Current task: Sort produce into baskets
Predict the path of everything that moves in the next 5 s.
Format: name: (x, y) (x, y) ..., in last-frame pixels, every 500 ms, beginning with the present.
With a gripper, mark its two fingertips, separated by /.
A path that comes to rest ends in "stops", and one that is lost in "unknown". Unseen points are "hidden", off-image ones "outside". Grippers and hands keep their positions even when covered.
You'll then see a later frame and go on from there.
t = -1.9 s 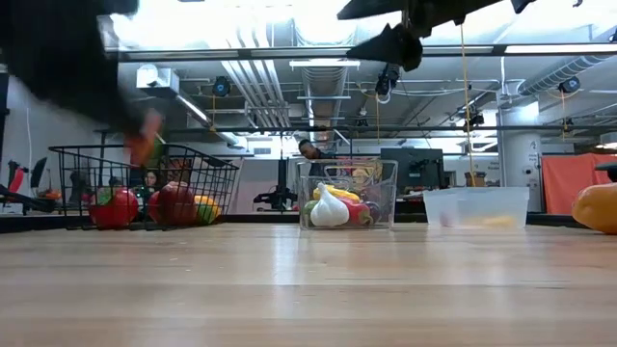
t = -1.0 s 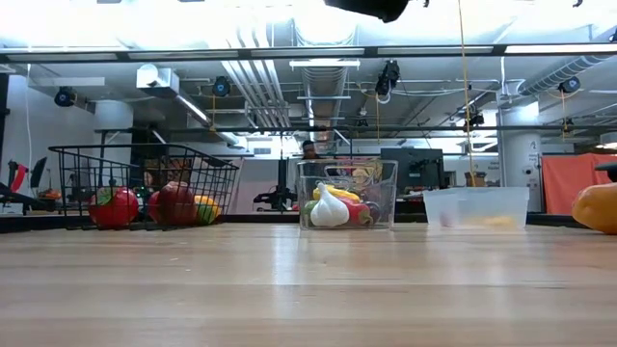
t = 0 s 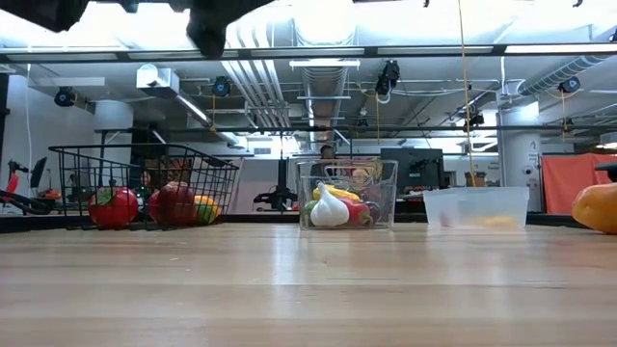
red toy strawberry: hidden (279, 0) (279, 0) (279, 0) hidden hidden hidden (323, 25) (348, 82) (348, 107) (308, 71)
robot's left gripper: outside outside (284, 4)/outside outside outside outside (288, 1)/outside (262, 97)/(261, 55) (232, 113)/(232, 93) (245, 80)/(241, 72) (269, 68)/(272, 43)
robot's right gripper: outside/(355, 0) outside outside outside outside outside outside (323, 34)/(323, 34) (363, 109)/(363, 114) (353, 117)/(351, 121) (306, 73)/(303, 78)

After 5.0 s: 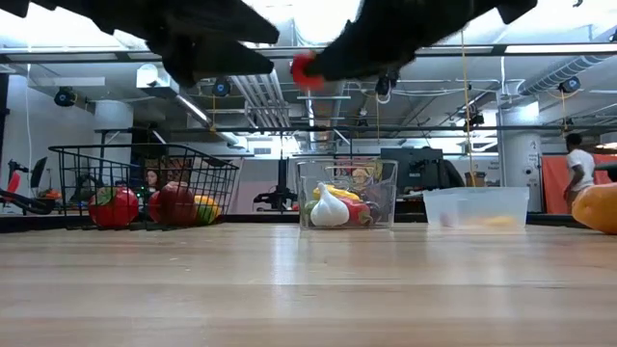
red toy strawberry: (308, 71) (286, 20) (283, 16) (288, 6) (288, 2) (287, 1) (275, 11) (209, 80) (158, 160) (163, 219) (159, 220)
robot's left gripper: (269, 68)/(272, 43) (286, 33)/outside (296, 32)/outside (297, 35)/(299, 5) (306, 3)/outside outside (305, 1)/outside (205, 95)/(213, 92) (160, 143)/(169, 144) (165, 140)/(179, 140) (213, 86)/(222, 76)
robot's right gripper: (306, 73)/(303, 78) (285, 26)/(283, 29) (282, 18)/(280, 20) (284, 22)/(283, 20) outside outside (291, 8)/outside (299, 27)/(306, 11) (298, 33)/(305, 19) (300, 35)/(310, 25) (311, 56)/(322, 57)

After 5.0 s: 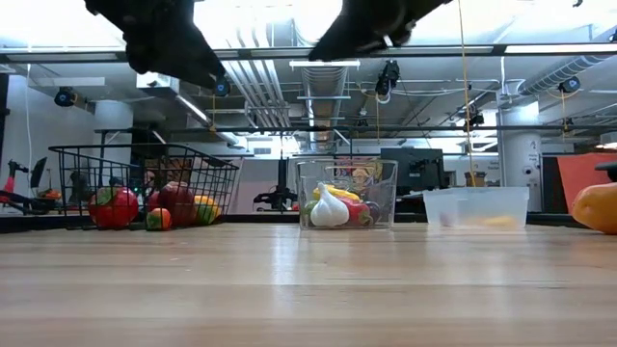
orange-brown toy potato: (607, 209) (607, 209) (607, 209) (607, 209) (607, 209) (612, 209) (599, 208) (539, 185) (448, 131) (358, 77) (341, 59)
robot's left gripper: (213, 86)/(222, 76) (224, 95)/(231, 90) (239, 56)/(247, 53) (238, 57)/(247, 55) (238, 59)/(247, 57) (241, 54)/(249, 53) (241, 54)/(249, 53) (241, 65)/(250, 64) (237, 64)/(247, 58) (234, 64)/(245, 58) (200, 71)/(211, 68)
robot's right gripper: (311, 56)/(322, 57) (473, 133)/(474, 127) (585, 152)/(581, 144) outside/(615, 168) outside/(608, 183) outside/(610, 200) outside/(614, 202) (468, 158)/(463, 173) (356, 47)/(354, 72) (338, 47)/(348, 66) (336, 31)/(347, 50)

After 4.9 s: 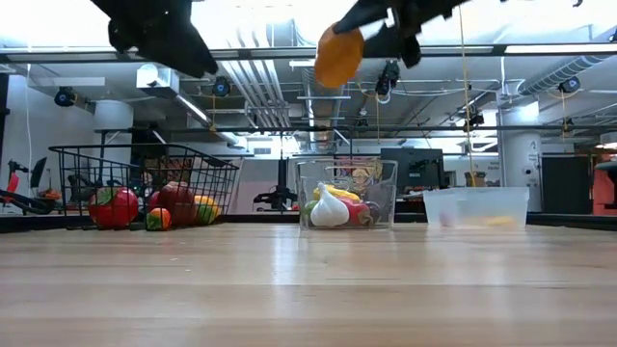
orange-brown toy potato: (338, 55) (354, 75) (354, 73) (342, 71) (337, 88) (353, 151) (358, 168) (362, 185) (364, 192) stops
robot's left gripper: (206, 78)/(218, 74) (193, 79)/(197, 75) (230, 33)/(222, 21) (228, 44)/(224, 37) (208, 32)/(207, 20) (207, 39)/(208, 27) (210, 52)/(212, 42) (216, 70)/(219, 59) (221, 78)/(224, 68) (226, 67)/(230, 56) (212, 26)/(211, 14)
robot's right gripper: (336, 36)/(347, 57) (346, 51)/(356, 70) (348, 52)/(358, 70) (338, 52)/(348, 68) (331, 71)/(344, 81) (342, 138)/(357, 138) (341, 160)/(360, 160) (335, 121)/(353, 125) (350, 78)/(360, 95) (348, 38)/(353, 67) (368, 16)/(362, 39)

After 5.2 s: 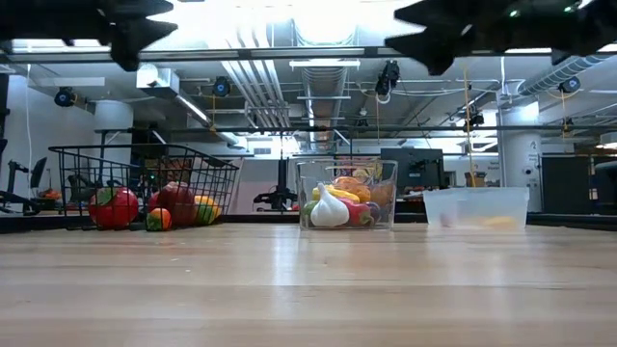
robot's left gripper: (184, 26)/(180, 11) (149, 17)/(140, 1) (152, 35)/(143, 19) (159, 59)/(149, 44) (160, 61)/(150, 47) (160, 62)/(151, 47) (160, 62)/(151, 47) (160, 62)/(151, 47) (160, 62)/(151, 47) (159, 65)/(150, 51) (155, 38)/(145, 25)
robot's right gripper: (390, 20)/(382, 44) (438, 3)/(424, 30) (468, 12)/(449, 39) (474, 23)/(456, 47) (472, 28)/(455, 50) stops

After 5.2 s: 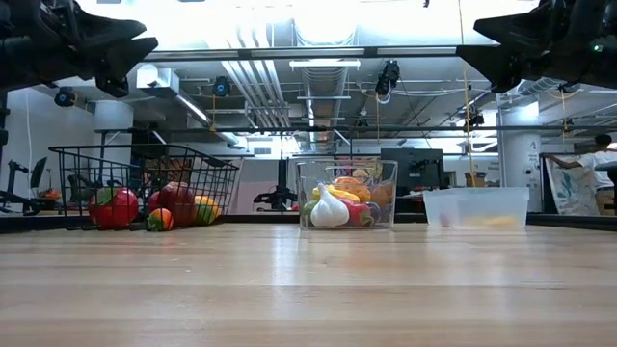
robot's left gripper: (156, 41)/(146, 28) (163, 69)/(156, 58) (157, 73)/(146, 62) (158, 78)/(147, 68) (158, 74)/(147, 65) (158, 74)/(148, 65) (159, 82)/(148, 75) stops

